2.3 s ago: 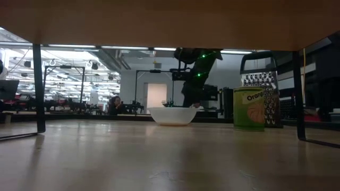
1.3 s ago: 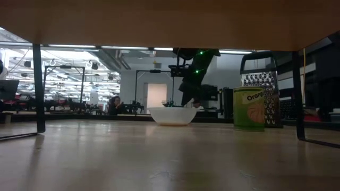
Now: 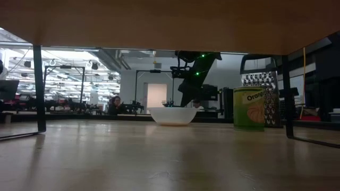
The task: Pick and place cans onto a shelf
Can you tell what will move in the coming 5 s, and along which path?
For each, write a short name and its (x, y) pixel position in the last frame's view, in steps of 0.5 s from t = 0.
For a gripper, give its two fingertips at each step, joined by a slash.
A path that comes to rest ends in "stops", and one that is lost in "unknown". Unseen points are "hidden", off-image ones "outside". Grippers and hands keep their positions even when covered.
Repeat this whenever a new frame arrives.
red and green can: hidden hidden hidden hidden hidden hidden hidden hidden hidden (190, 110) (199, 96)
black robot gripper: (180, 108)/(182, 107) (180, 108)/(182, 107) (180, 107)/(182, 106) (190, 107)/(193, 106) (197, 106)/(199, 105) (187, 106)/(190, 105) (186, 105)/(190, 103) (183, 105)/(185, 104) (181, 111)/(183, 110) (185, 105)/(187, 104) (193, 88)/(195, 87)

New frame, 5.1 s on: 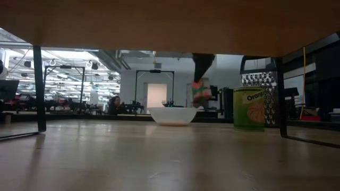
red and green can: (201, 92) (219, 57) hidden hidden hidden hidden hidden hidden hidden hidden hidden

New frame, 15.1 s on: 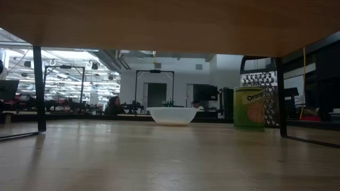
green can with orange label: (249, 109) (249, 109) (249, 109) (249, 109) (249, 109) (249, 109) (249, 109) (249, 109) (249, 109) (241, 88) hidden
black robot gripper: outside outside outside outside outside (267, 84)/(254, 83) (265, 87)/(253, 86) (262, 89)/(251, 89) (259, 91)/(250, 91) (252, 71)/(243, 73) outside

